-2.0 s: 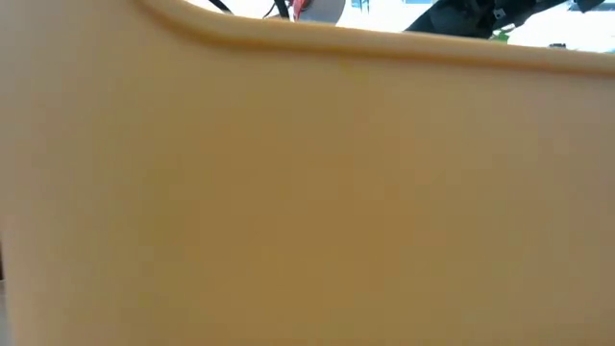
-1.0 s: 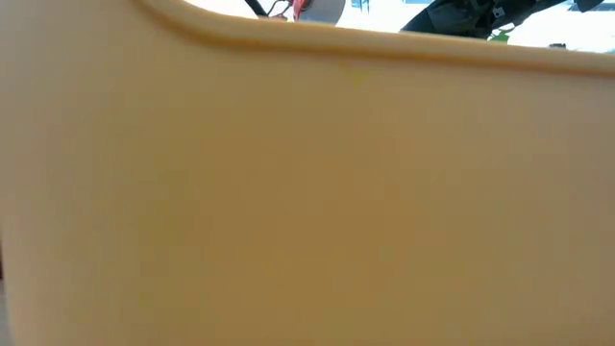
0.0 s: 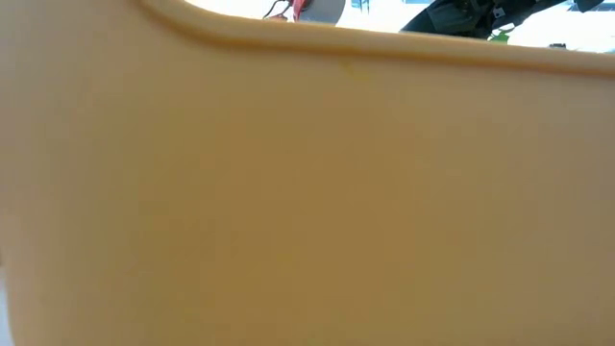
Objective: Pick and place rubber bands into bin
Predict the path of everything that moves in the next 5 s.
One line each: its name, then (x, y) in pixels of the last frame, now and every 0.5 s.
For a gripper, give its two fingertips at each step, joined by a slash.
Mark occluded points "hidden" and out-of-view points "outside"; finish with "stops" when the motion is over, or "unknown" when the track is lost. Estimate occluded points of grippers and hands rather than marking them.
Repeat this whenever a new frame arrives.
left gripper: outside outside outside outside outside (586, 82)/(557, 82) outside outside (442, 62)/(413, 62) outside outside

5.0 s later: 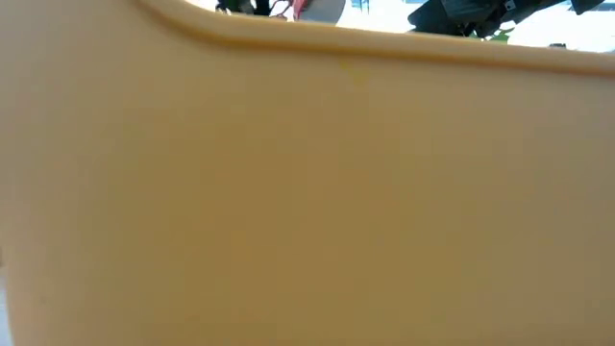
beige rubber band: hidden hidden hidden hidden hidden hidden hidden hidden (225, 10) (245, 11) (265, 12)

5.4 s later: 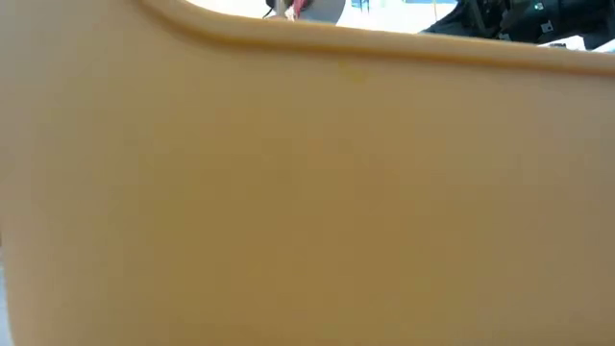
beige rubber band: (281, 13) (265, 13) (252, 13) hidden hidden hidden hidden hidden hidden hidden hidden
left gripper: outside outside (350, 51)/(309, 51) (346, 43)/(259, 43) outside outside outside outside outside outside outside

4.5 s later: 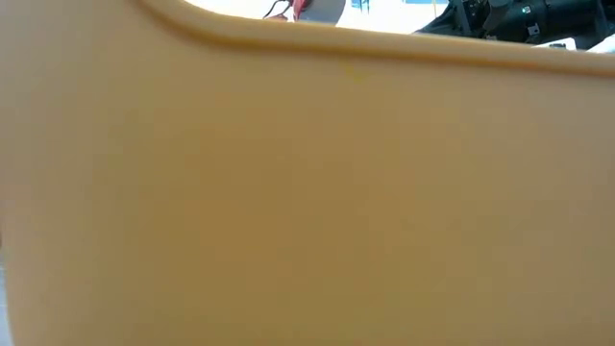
red rubber band: hidden hidden hidden hidden hidden hidden (543, 21) (490, 25) (449, 28) (436, 33) hidden
left gripper: outside outside outside outside outside outside outside (473, 8)/(452, 8) (470, 9)/(449, 9) (466, 19)/(443, 19) outside

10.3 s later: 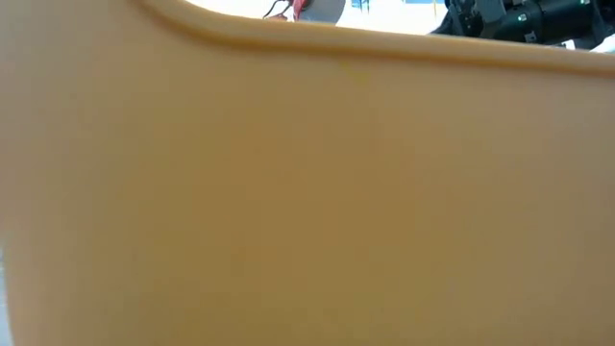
left gripper: outside (466, 62)/(432, 62) (432, 82)/(404, 82) (461, 82)/(404, 82) (442, 12)/(408, 12) outside outside outside outside outside outside
right gripper: (379, 70)/(398, 82) (380, 71)/(399, 83) (381, 72)/(401, 84) (381, 72)/(401, 84) (381, 72)/(401, 84) (377, 68)/(396, 80) (364, 62)/(384, 74) stops

